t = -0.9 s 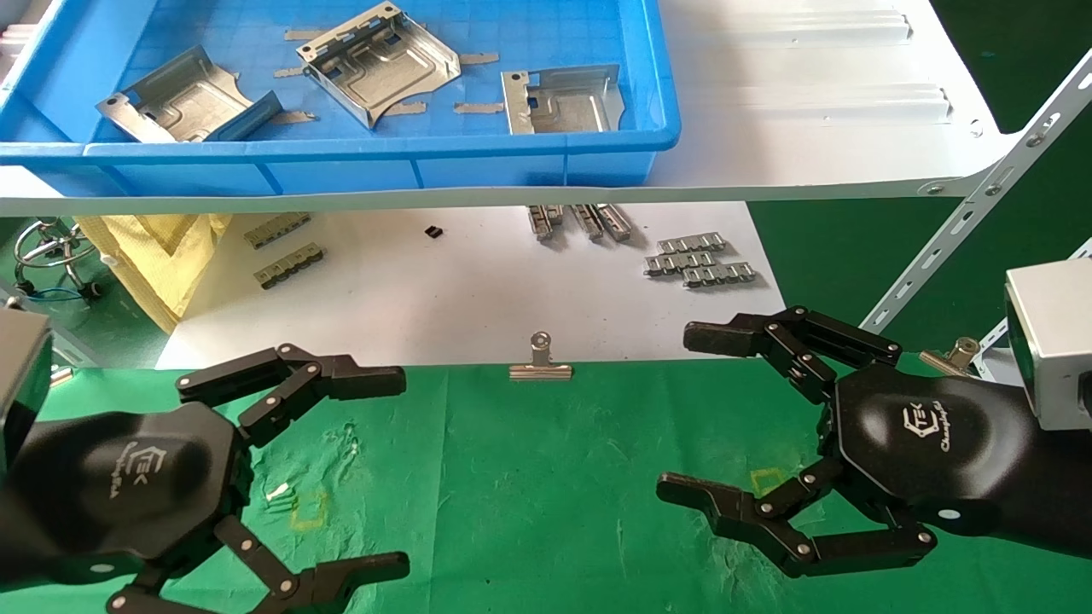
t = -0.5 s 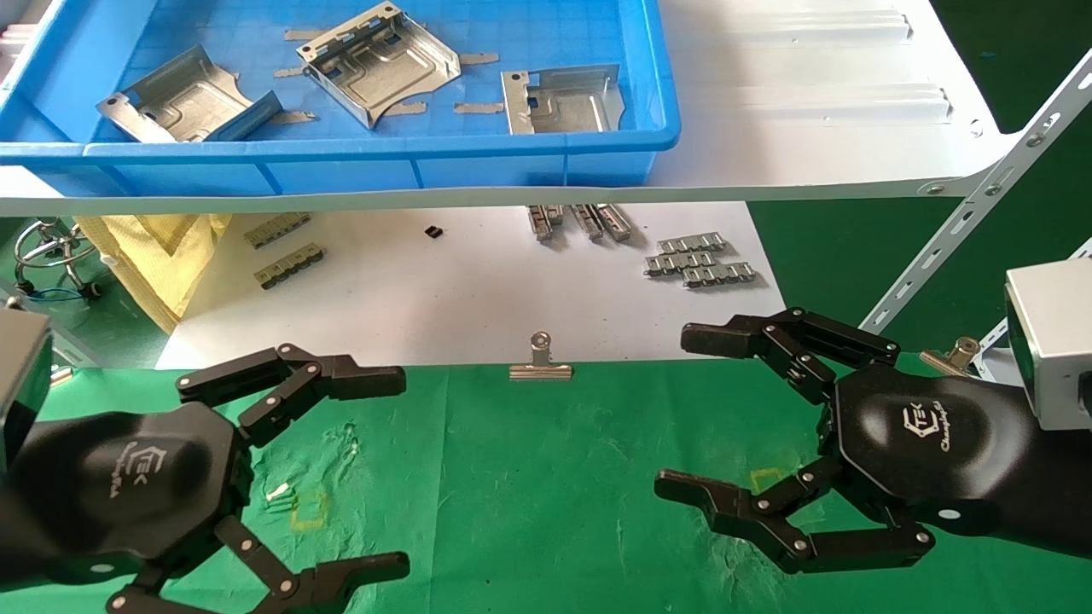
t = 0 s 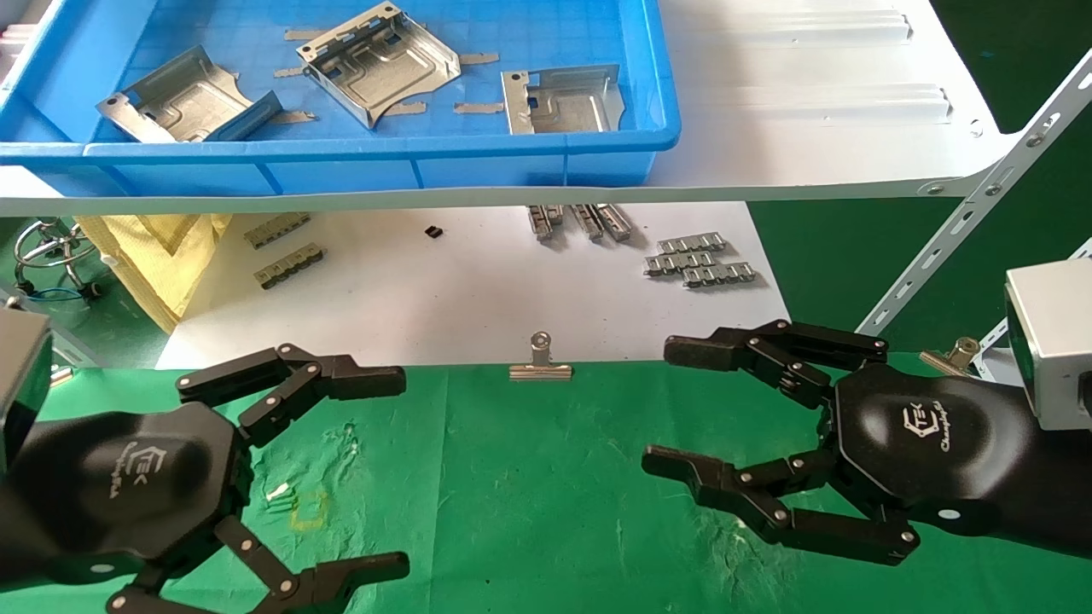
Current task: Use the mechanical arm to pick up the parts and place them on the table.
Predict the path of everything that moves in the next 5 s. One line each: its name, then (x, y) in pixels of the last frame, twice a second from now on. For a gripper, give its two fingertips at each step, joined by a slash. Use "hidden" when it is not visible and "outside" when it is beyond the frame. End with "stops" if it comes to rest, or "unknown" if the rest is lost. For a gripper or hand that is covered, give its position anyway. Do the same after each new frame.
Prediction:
stamped silver metal bracket: (380, 65) (380, 65) (380, 65) (380, 65) (380, 65) (380, 65) (382, 55) (397, 11) (391, 116) (325, 355) (289, 500)
robot's left gripper: (403, 542)/(399, 389) (402, 523)/(397, 371) (429, 171)/(389, 70) (446, 41)/outside (400, 40)/outside (375, 51)/(338, 15) (355, 14)/outside outside (361, 30)/(356, 11) (320, 324)/(320, 309) (293, 452)/(295, 440)
robot's right gripper: (657, 456)/(670, 342) (646, 420)/(653, 367) (645, 398)/(647, 386) (645, 396)/(646, 388) (645, 396)/(646, 388) (645, 396)/(646, 388) (645, 396)/(646, 388) (645, 397)/(647, 387) (645, 414)/(651, 372) (654, 450)/(667, 345) (667, 474)/(681, 331)

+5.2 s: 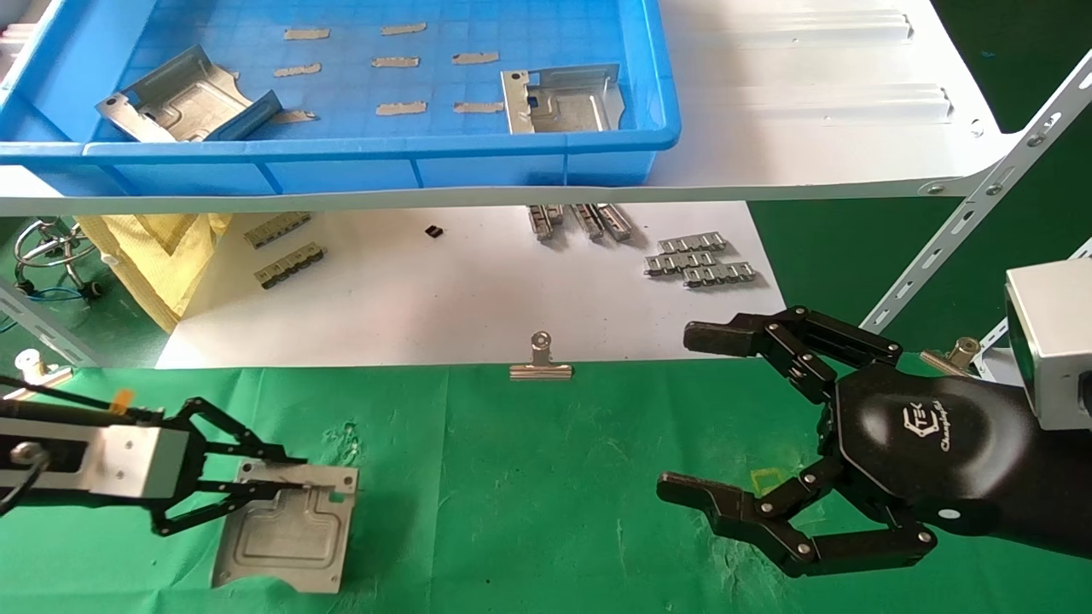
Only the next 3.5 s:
stamped silver metal bracket: (287, 527) (314, 510) stops
robot's left gripper: (300, 462)/(302, 450) (306, 448)/(308, 430) (316, 401)/(310, 356) (318, 409)/(302, 335) (344, 423)/(329, 333) (371, 441)/(357, 339) (389, 475)/(380, 355) (402, 534)/(398, 386)

